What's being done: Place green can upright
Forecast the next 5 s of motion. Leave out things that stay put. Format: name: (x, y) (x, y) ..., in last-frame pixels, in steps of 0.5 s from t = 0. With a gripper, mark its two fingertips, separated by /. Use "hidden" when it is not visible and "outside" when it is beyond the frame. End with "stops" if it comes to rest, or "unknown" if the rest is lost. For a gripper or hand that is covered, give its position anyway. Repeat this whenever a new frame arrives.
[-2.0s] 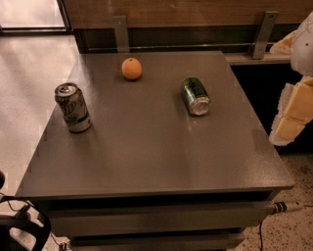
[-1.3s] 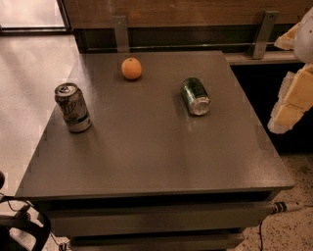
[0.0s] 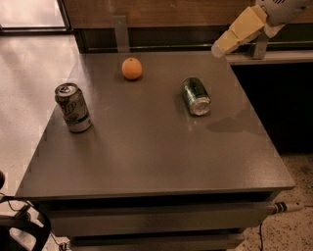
green can: (196, 96) (196, 96) (196, 96) (196, 96) (196, 96) (196, 96) (196, 96) (195, 95) (195, 94) (196, 92) (198, 89)
robot gripper: (215, 52)/(269, 37) (198, 54)/(260, 51) (182, 61)/(249, 66) (178, 62)/(245, 66) (166, 71)/(234, 68) (160, 85)/(225, 74) (159, 93)/(220, 79) (167, 93)/(215, 82) (174, 94)/(209, 85) (180, 93)/(206, 86) (182, 89)/(208, 82)

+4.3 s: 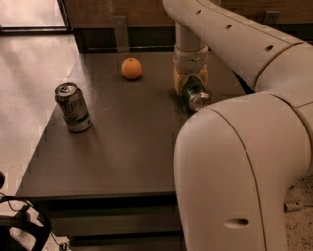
green can: (195, 93) (197, 90) (199, 87) (204, 80) (215, 67) (216, 62) (216, 57) (216, 56) (211, 63) (209, 64) (205, 66)
robot gripper: (179, 94)/(205, 87) (181, 90)/(208, 83) (183, 86)/(210, 79) (187, 78)/(215, 71) (196, 61)/(225, 55) (196, 53)/(220, 49) (197, 45)/(215, 42) (198, 42)/(212, 39) (194, 51)/(206, 43) (193, 53)/(205, 45) (190, 55)/(203, 46)

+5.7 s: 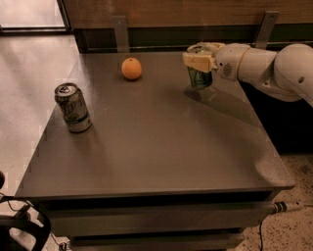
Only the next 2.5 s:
green can: (200, 67) (199, 70) (200, 75) stops
robot gripper: (184, 58)/(199, 47) (185, 62)/(201, 51) (188, 65)/(204, 55) stops

